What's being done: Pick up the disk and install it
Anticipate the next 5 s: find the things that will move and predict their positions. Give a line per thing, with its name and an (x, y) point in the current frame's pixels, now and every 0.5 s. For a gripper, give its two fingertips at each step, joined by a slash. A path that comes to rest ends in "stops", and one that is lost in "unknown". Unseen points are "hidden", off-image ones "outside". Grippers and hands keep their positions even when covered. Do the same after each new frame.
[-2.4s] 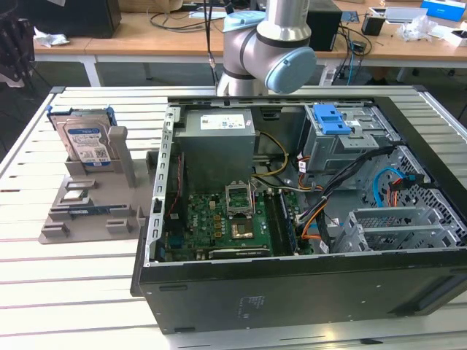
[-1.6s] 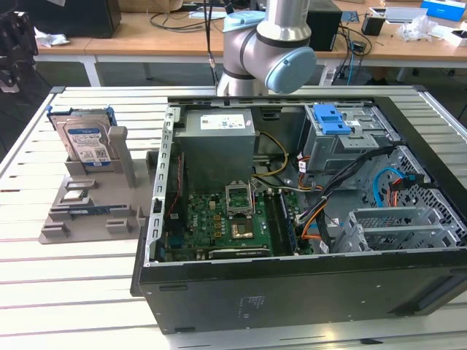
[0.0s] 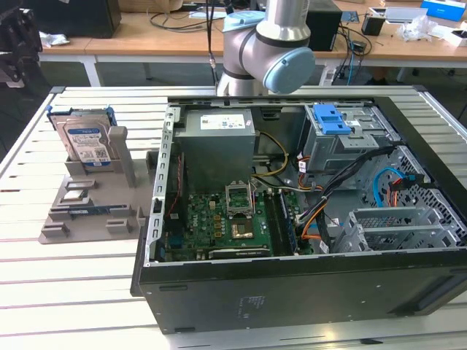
black two-finger gripper: (28, 97)/(39, 87) (30, 94)/(42, 83) (33, 90)/(44, 79) (39, 93)/(50, 82) (48, 102)/(58, 90) (52, 108)/(62, 95) (57, 113)/(66, 100) (60, 119)/(69, 105) (63, 123)/(72, 110) (66, 128)/(74, 114) (69, 133)/(77, 119)

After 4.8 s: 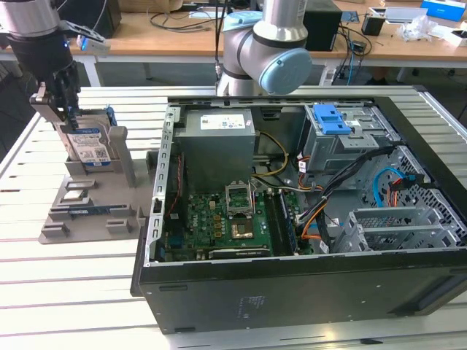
black two-finger gripper: (68, 131)/(76, 117) (70, 136)/(78, 122) (71, 136)/(78, 123) (72, 136)/(78, 125) (72, 135)/(77, 127) (72, 135)/(77, 127) (72, 135)/(77, 127) (72, 134)/(76, 126) (70, 132)/(75, 124) (69, 129)/(73, 121) (68, 127)/(72, 119)

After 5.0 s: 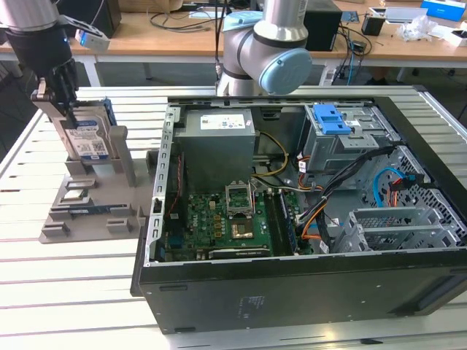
hard disk in blue caddy: (85, 131) (83, 127) (82, 124) (81, 121) (80, 118) (79, 116) (78, 113) (76, 109) (75, 104) (73, 98) (70, 92)
black two-finger gripper: (68, 127)/(72, 119) (66, 123)/(70, 115) (64, 119)/(69, 111) (63, 115)/(67, 107) (61, 112)/(66, 104) (60, 109)/(65, 100) (58, 105)/(63, 97) (56, 101)/(61, 93) (54, 96)/(59, 88) (51, 91)/(56, 83) (48, 84)/(53, 76)

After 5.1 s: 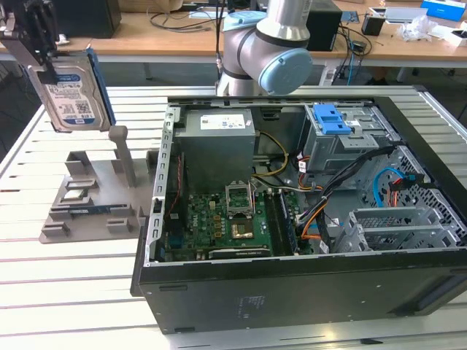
hard disk in blue caddy: (69, 90) (67, 85) (65, 80) (63, 76) (61, 71) (58, 63) (54, 55) (51, 48) (48, 41) (44, 34) (42, 29)
black two-finger gripper: (47, 82)/(53, 74) (45, 77)/(50, 69) (42, 72)/(48, 64) (40, 67)/(46, 59) (38, 62)/(44, 55) (33, 52)/(39, 45) (29, 43)/(35, 36) (26, 35)/(32, 28) (22, 27)/(28, 20) (18, 19)/(25, 13) outside

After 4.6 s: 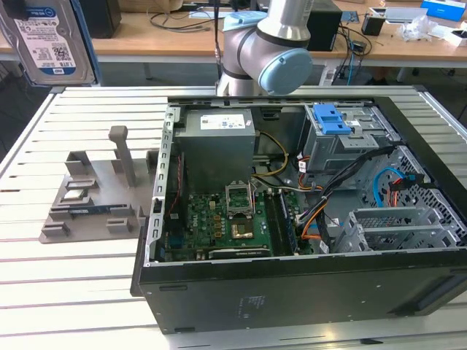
hard disk in blue caddy: (44, 33) (41, 28) (39, 23) (37, 19) (34, 14) (47, 14) (59, 13) (71, 13) (83, 13) (97, 13) (111, 13)

